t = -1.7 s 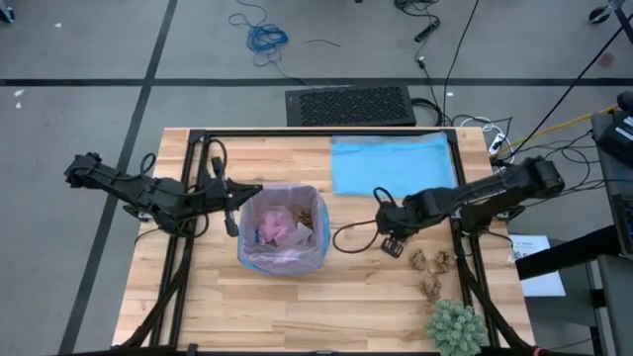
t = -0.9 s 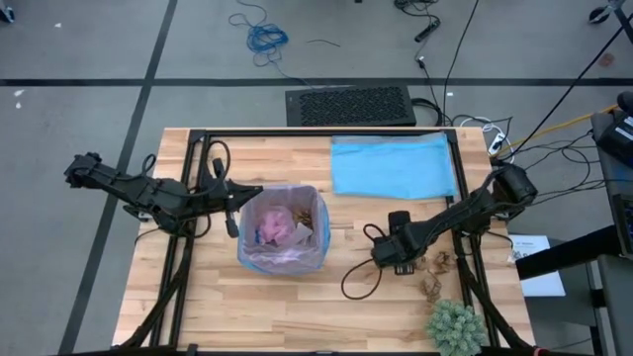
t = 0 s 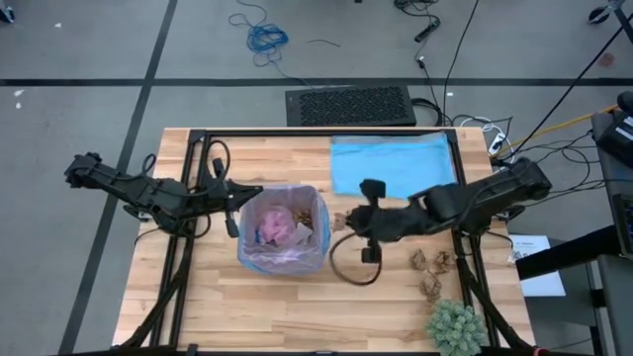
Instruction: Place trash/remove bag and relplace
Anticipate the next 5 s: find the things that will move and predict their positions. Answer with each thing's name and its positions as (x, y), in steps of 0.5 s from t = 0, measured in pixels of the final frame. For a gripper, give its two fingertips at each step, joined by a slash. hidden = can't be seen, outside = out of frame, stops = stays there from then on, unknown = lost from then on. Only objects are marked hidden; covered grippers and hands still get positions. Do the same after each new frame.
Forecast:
crumpled brown paper ball: (341, 221) (302, 214) (290, 230) (288, 242) stops
crumpled brown paper ball: (418, 260) (418, 260) (418, 260) (418, 260) hidden hidden hidden (345, 217) (320, 213) (302, 213) (303, 214)
robot's right gripper: (341, 220)/(341, 220) (297, 212)/(297, 210) (297, 224)/(296, 204) (393, 235)/(398, 224) (410, 255)/(419, 245) (412, 263)/(425, 253) (406, 260)/(406, 260) (368, 224)/(368, 224) (313, 205)/(313, 205) (303, 216)/(305, 201) (400, 223)/(404, 216)

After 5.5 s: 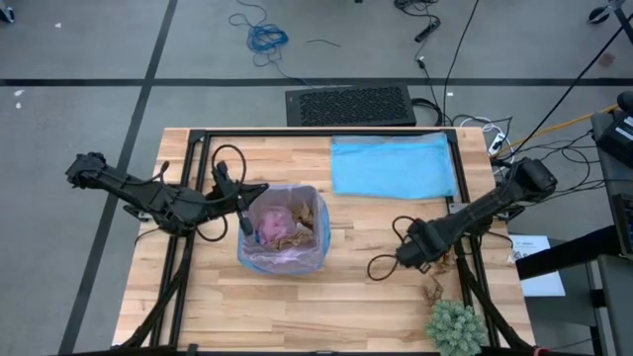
crumpled brown paper ball: (443, 261) (443, 263) hidden hidden hidden hidden hidden hidden hidden hidden (279, 209)
robot's right gripper: (436, 251)/(440, 246) (437, 261)/(448, 250) (433, 268)/(435, 266) (421, 268)/(421, 267) (435, 275)/(442, 260) (445, 276)/(453, 262) (426, 280)/(426, 280) (385, 245)/(385, 245) (317, 216)/(317, 216) (286, 221)/(286, 213) (341, 239)/(341, 225)

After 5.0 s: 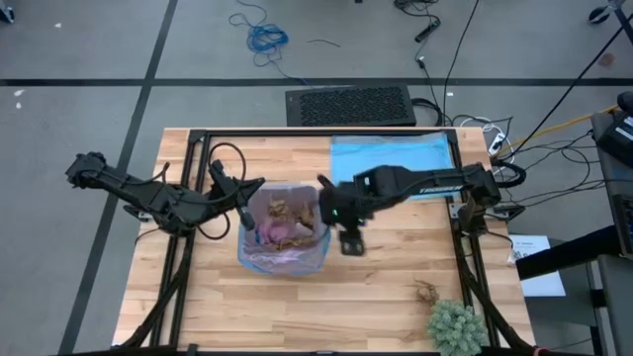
crumpled brown paper scrap: (427, 293) (427, 293) hidden hidden hidden hidden (327, 228) hidden hidden hidden hidden
robot's right gripper: (341, 239)/(341, 225) (390, 263)/(390, 263) (414, 284)/(415, 283) (418, 298)/(426, 283) (425, 295)/(428, 290) (378, 273)/(378, 273) (321, 228)/(321, 228) (278, 201)/(278, 201) (276, 210)/(276, 210) (290, 215)/(290, 215) (291, 231)/(291, 231)

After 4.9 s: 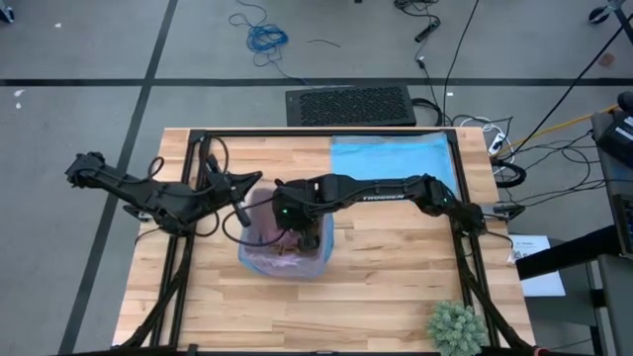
crumpled brown paper ball: (289, 248) (290, 263) (290, 271) hidden hidden (290, 244) (292, 244) (292, 244) hidden hidden hidden
small trash bin: (286, 234) (285, 248) (284, 255) (282, 240) (282, 229) (282, 229) (282, 229) (282, 229) (282, 227) stops
pink trash bag with blue rim: (286, 234) (285, 248) (284, 255) (282, 240) (281, 228) (281, 228) (281, 228) (281, 228) (281, 226) stops
robot's left gripper: (263, 174)/(263, 174) (259, 176)/(259, 176) (259, 181)/(259, 181) (256, 178)/(256, 178) (256, 178)/(256, 178) (257, 181)/(257, 181) (257, 181)/(257, 181) (257, 181)/(257, 181) (256, 183)/(256, 183) (246, 207)/(246, 207) (225, 213)/(225, 213)
robot's right gripper: (292, 226)/(292, 226) (288, 243)/(285, 236) (286, 257)/(278, 239) (281, 252)/(274, 235) (285, 234)/(278, 215) (331, 248)/(325, 229) (326, 253)/(321, 240) (323, 242)/(323, 242) (320, 235)/(320, 235) (318, 220)/(318, 220) (331, 229)/(331, 229)

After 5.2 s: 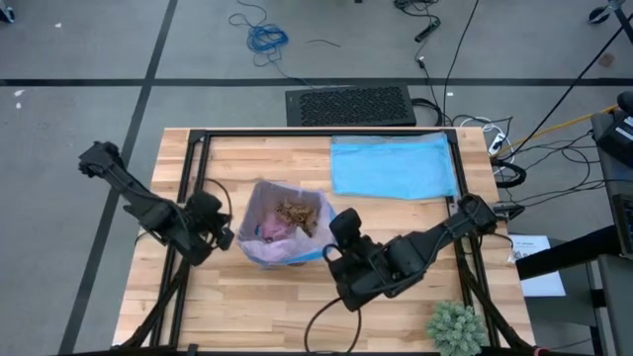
crumpled brown paper ball: (308, 218) (312, 218) (322, 221) stops
crumpled brown paper ball: (287, 210) (292, 213) (303, 218) stops
crumpled brown paper scrap: (298, 214) (303, 216) (313, 220) stops
small trash bin: (286, 224) (293, 228) (306, 235) (312, 238) stops
pink trash bag with blue rim: (286, 223) (293, 227) (306, 234) (312, 237) stops
robot's left gripper: (233, 218)/(233, 218) (259, 224)/(259, 224) (277, 248)/(277, 248) (267, 236)/(267, 237) (268, 229)/(272, 237) (262, 222)/(266, 230) (271, 223)/(274, 231) (275, 224)/(276, 225) (270, 223)/(270, 223) (265, 222)/(266, 224) (271, 224)/(273, 228)

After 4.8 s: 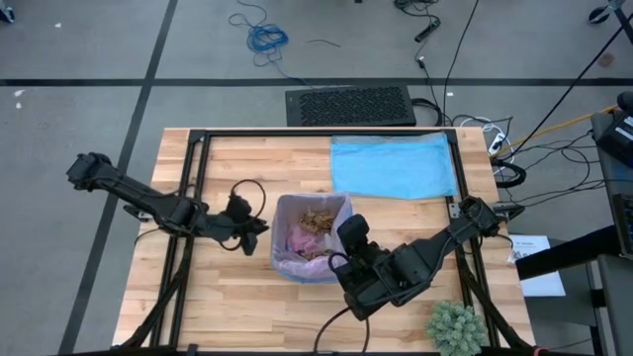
pink trash bag with blue rim: (312, 237) (312, 237) (312, 237) (310, 238) (309, 238) (307, 237) (302, 234) stops
robot's left gripper: (267, 224)/(269, 228) (269, 222)/(269, 225) (270, 220)/(271, 223) (275, 222)/(275, 225) (275, 221)/(275, 221) (268, 213)/(268, 213) (255, 190)/(255, 190) (260, 182)/(260, 182) (236, 195)/(236, 195) (251, 261)/(251, 261) (256, 265)/(256, 265)
robot's right gripper: (343, 240)/(343, 240) (343, 240)/(343, 240) (342, 240)/(342, 240) (342, 240)/(342, 240) (342, 240)/(342, 240) (341, 233)/(341, 233) (343, 232)/(343, 232) (340, 227)/(340, 227) (348, 229)/(347, 217) (349, 243)/(346, 226) (348, 244)/(345, 226)

